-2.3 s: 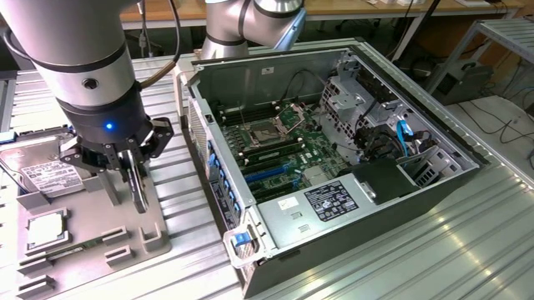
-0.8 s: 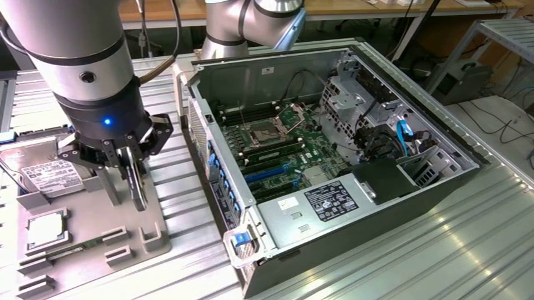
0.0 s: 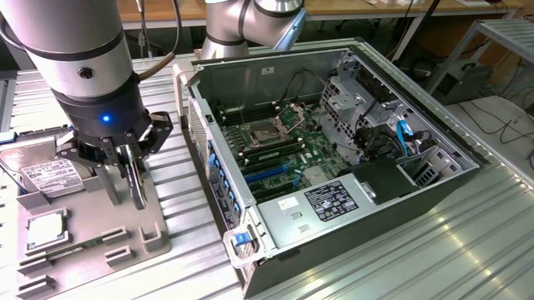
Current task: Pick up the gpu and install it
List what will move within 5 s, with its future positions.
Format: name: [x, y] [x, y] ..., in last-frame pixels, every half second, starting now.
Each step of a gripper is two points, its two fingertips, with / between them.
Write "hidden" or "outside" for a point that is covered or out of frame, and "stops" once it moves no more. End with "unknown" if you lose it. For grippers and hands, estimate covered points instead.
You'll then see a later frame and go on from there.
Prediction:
graphics card: [134, 176] [134, 175] [134, 174] [133, 172] [133, 171] [133, 170] [132, 169] [132, 167] stops
gripper: [140, 168]/[127, 172] [140, 167]/[126, 171] [139, 166]/[126, 170] [139, 166]/[126, 169] [139, 165]/[125, 168] [138, 163]/[125, 167] [138, 162]/[124, 166] [138, 161]/[124, 165] stops

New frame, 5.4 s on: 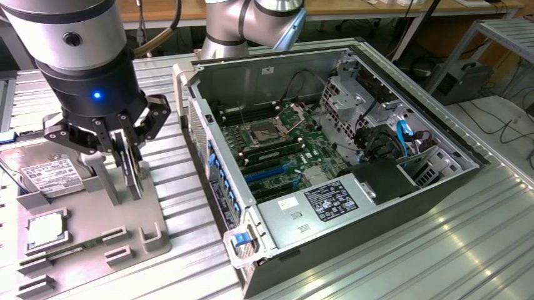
graphics card: [130, 163] [129, 161] [129, 160] [126, 152] [124, 144] [121, 136] [119, 133] [118, 131] [118, 129] [117, 127] [116, 124]
gripper: [136, 157]/[122, 160] [136, 156]/[122, 159] [135, 154]/[121, 158] [133, 149]/[118, 153] [131, 141]/[115, 145] [127, 131]/[111, 135] [127, 130]/[110, 133] [126, 128]/[109, 131] [125, 125]/[108, 129] [125, 123]/[108, 127] [124, 121]/[107, 125]

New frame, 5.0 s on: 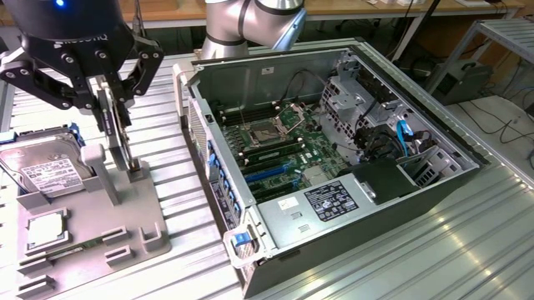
graphics card: [116, 124] [115, 122] [114, 120] [113, 117] [112, 114] [111, 111] [110, 109] [108, 106] [107, 103] [106, 99] [104, 95]
gripper: [124, 121]/[107, 125] [123, 119]/[106, 123] [122, 117]/[105, 121] [122, 114]/[104, 118] [121, 112]/[103, 115] [120, 110]/[102, 113] [119, 108]/[101, 111] [119, 105]/[100, 109] [118, 102]/[99, 106] [117, 100]/[98, 103] [116, 96]/[97, 100]

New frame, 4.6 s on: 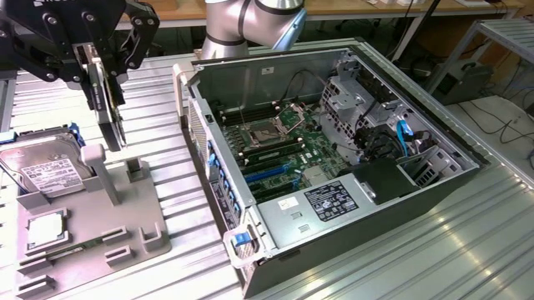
graphics card: [105, 98] [104, 95] [103, 92] [102, 90] [109, 89] [116, 88] [122, 87] [129, 86] [134, 85] [138, 85] [142, 84]
gripper: [117, 99]/[98, 103] [116, 96]/[96, 99] [115, 93]/[95, 96] [114, 92]/[95, 95] [117, 92]/[97, 95] [126, 90]/[107, 94] [132, 89]/[113, 93] [137, 89]/[119, 92] [141, 88]/[123, 91] [146, 87]/[128, 91] [151, 87]/[134, 90]

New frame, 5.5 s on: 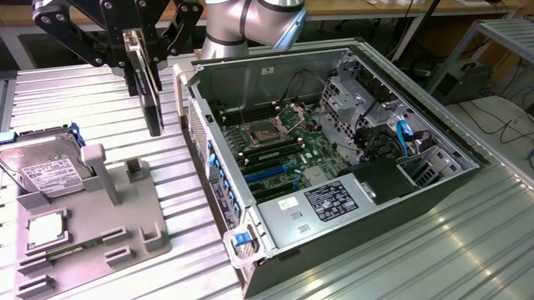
graphics card: [147, 83] [151, 83] [155, 82] [159, 82] [162, 81] [165, 81] [169, 80] [172, 80] [176, 80] [179, 79] [184, 78]
gripper: [155, 86]/[137, 89] [158, 86]/[141, 89] [161, 85]/[144, 88] [165, 85]/[148, 88] [168, 84]/[151, 87] [171, 84]/[154, 87] [174, 83]/[157, 86] [177, 83]/[160, 86] [180, 83]/[163, 86] [183, 82]/[167, 85] [187, 81]/[171, 84]

